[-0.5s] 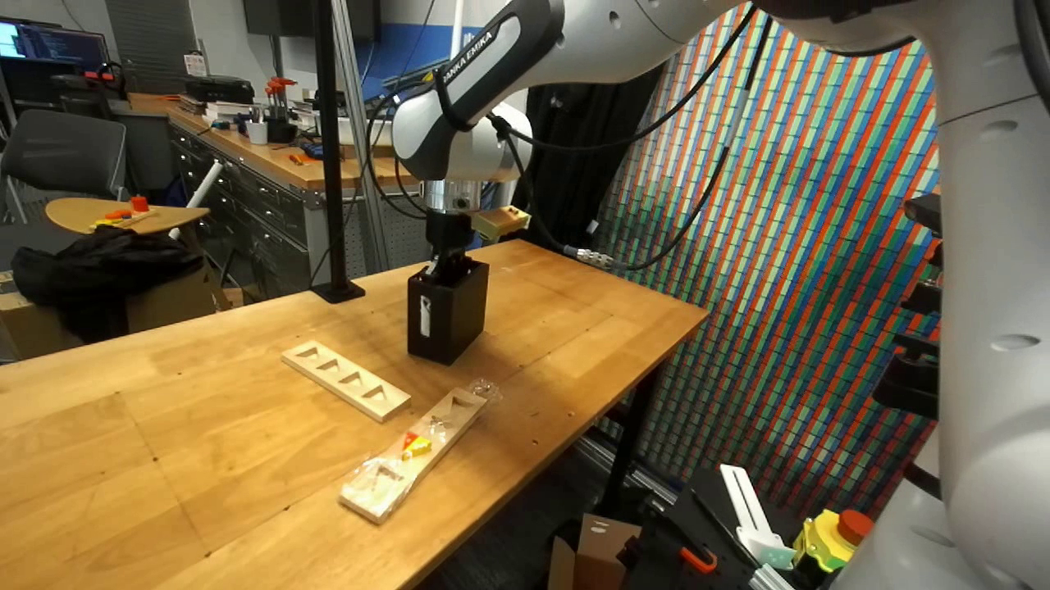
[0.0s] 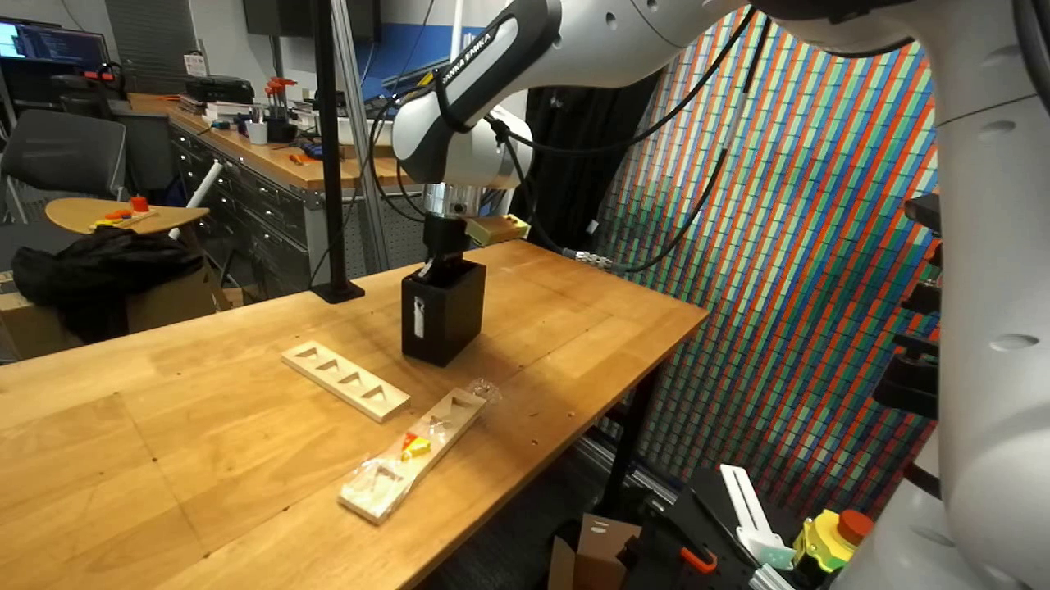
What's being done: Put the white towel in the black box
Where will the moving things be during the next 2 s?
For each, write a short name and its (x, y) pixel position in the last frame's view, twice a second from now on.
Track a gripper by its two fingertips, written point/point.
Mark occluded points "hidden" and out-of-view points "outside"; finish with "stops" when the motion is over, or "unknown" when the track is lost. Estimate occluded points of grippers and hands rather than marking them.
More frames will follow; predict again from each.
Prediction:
gripper: (440, 319)/(439, 319) (446, 300)/(445, 301) (486, 220)/(484, 221) (516, 185)/(505, 189) (516, 186)/(505, 189)

